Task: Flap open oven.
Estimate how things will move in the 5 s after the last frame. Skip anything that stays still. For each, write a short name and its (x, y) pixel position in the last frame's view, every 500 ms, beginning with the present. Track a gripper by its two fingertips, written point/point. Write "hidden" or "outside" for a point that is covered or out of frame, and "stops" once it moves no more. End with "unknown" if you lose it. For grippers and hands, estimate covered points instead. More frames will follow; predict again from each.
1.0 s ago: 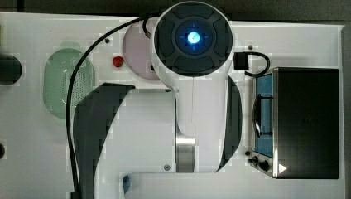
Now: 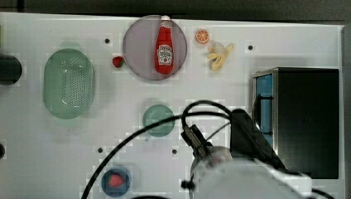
blue oven door with black handle: (264, 114) (264, 114) (264, 114) (264, 114) (264, 114) (264, 114) (262, 114) (255, 114) (248, 114) (237, 114) (233, 113)
gripper: (213, 164)/(197, 142) (211, 159)/(202, 147) (264, 151)/(253, 144) (295, 133)/(283, 129) (286, 119)/(275, 118) (272, 120)/(262, 119) (274, 119)/(264, 119) (270, 119)/(261, 119) (247, 115)/(239, 116) (221, 113)/(213, 114) (214, 116)/(207, 117)

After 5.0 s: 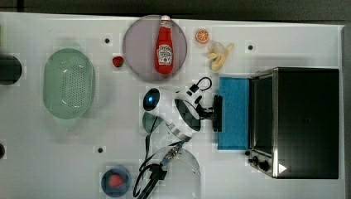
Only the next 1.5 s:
gripper: (214, 116)/(207, 117) (204, 106)/(197, 103) (201, 93)/(193, 86) (213, 112)/(202, 102)

